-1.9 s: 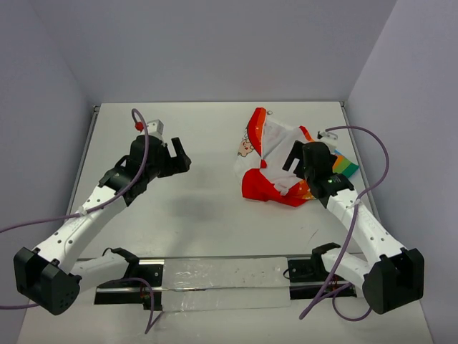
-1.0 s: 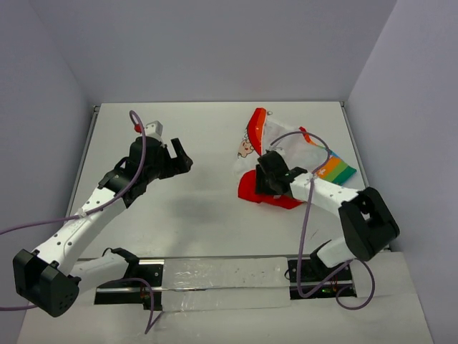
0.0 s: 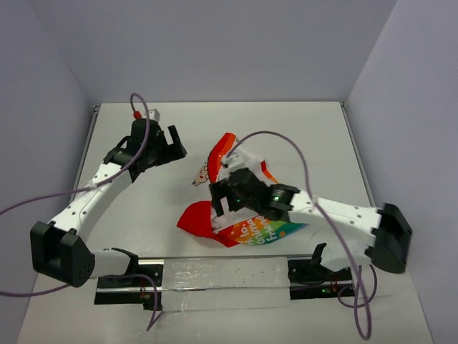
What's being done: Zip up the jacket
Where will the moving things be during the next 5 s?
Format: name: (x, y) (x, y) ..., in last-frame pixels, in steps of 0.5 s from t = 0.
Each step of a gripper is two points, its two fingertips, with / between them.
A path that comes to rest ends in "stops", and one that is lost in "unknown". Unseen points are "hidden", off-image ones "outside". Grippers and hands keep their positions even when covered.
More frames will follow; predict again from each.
red, white and rainbow jacket: (236, 201) (236, 201) (236, 201) (236, 201) (236, 201) (236, 201) (235, 201) (236, 201) (241, 185) (244, 181) (244, 186)
robot's left gripper: (163, 158)/(186, 152) (204, 165)/(224, 162) (215, 173)/(220, 173) (209, 183)/(217, 183) (210, 178)/(210, 178) (204, 172)/(204, 172) (203, 170)/(203, 170) (204, 172)/(204, 172) (206, 159)/(206, 159) (207, 197)/(207, 197) (186, 185)/(207, 181)
robot's right gripper: (214, 203)/(235, 193) (285, 188)/(300, 196) (279, 190)/(297, 200) (279, 190)/(297, 200) (279, 191)/(297, 201) (285, 192)/(304, 204) (288, 197)/(297, 202) (289, 201)/(289, 201) (297, 141)/(297, 141) (276, 145)/(293, 152) (237, 156)/(253, 157)

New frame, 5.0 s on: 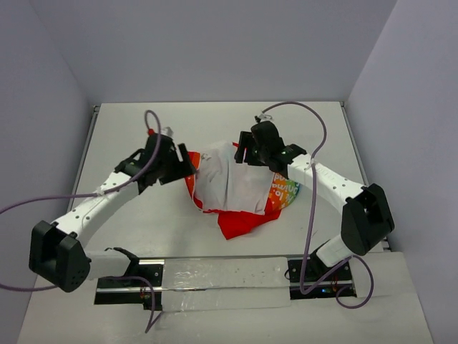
robot's left gripper: (179, 178)/(197, 172) (177, 167)/(192, 159) (178, 158)/(196, 151) (190, 155)/(190, 155) (202, 142)/(202, 142) (217, 147)/(217, 147) (217, 145)/(217, 145) (217, 148)/(217, 148) (215, 147)/(218, 144) (204, 151)/(214, 145) (216, 161)/(222, 160)
robot's right gripper: (235, 157)/(251, 159) (236, 173)/(252, 174) (240, 176)/(255, 177) (242, 176)/(258, 178) (235, 172)/(250, 173) (221, 164)/(234, 164) (215, 160)/(224, 163) (213, 156)/(219, 158) (215, 157)/(215, 157) (224, 167)/(224, 167) (224, 174)/(224, 174)

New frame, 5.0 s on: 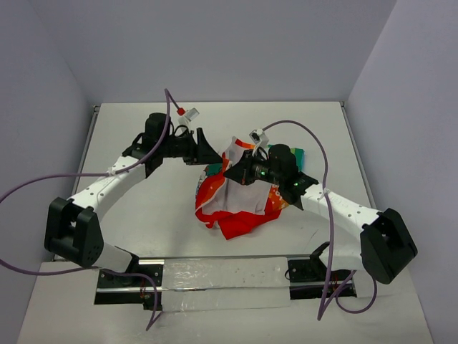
robot's left gripper: (215, 161)/(222, 160) (222, 164)/(226, 163) (227, 164)/(227, 164) (224, 167)/(224, 167) (221, 165)/(221, 165) (219, 163)/(219, 163) stops
robot's right gripper: (224, 173)/(224, 173) (222, 174)/(222, 174) (221, 173)/(221, 173) (224, 174)/(238, 170) (279, 154)/(294, 157) (279, 157)/(288, 160) (279, 148)/(290, 151) (283, 149)/(285, 149) (290, 146)/(290, 146) (291, 175)/(291, 175) (277, 170)/(277, 170)

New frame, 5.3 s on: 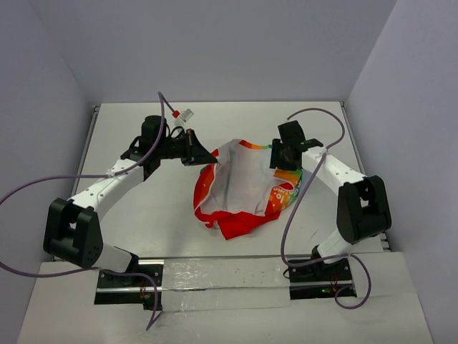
red, white and rainbow jacket: (246, 185) (246, 185) (248, 182) (262, 167) (279, 162) (269, 184) (268, 185) stops
robot's left gripper: (217, 160)/(217, 160) (217, 160)/(217, 160) (219, 161)/(219, 161) (208, 136)/(208, 136) (206, 132)/(206, 132) (203, 171)/(203, 171) (202, 169)/(202, 169) (202, 169)/(202, 169) (202, 166)/(202, 166) stops
robot's right gripper: (272, 167)/(283, 168) (272, 165)/(289, 163) (285, 179)/(288, 179) (333, 122)/(333, 122) (312, 138)/(312, 138) (243, 182)/(257, 180) (244, 179)/(255, 176) (244, 216)/(253, 214) (229, 196)/(240, 190) (232, 207)/(243, 200) (234, 207)/(238, 204)

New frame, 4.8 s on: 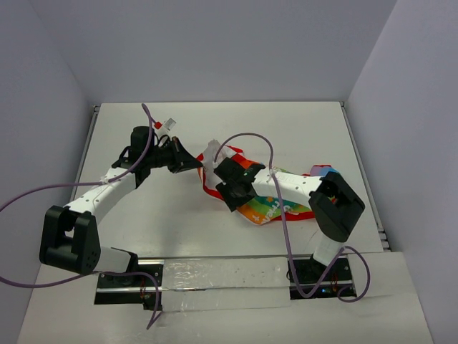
red, white and rainbow jacket: (267, 188) (267, 188) (267, 188) (267, 188) (268, 187) (268, 186) (266, 186) (259, 186) (257, 186) stops
robot's right gripper: (232, 208)/(242, 202) (236, 205)/(236, 205) (235, 204)/(240, 201) (238, 205)/(241, 203) (240, 193)/(240, 193) (235, 177)/(235, 177) (231, 171)/(231, 171) (222, 162)/(222, 162) (222, 168)/(222, 168) (219, 172)/(219, 172) (223, 169)/(223, 169)

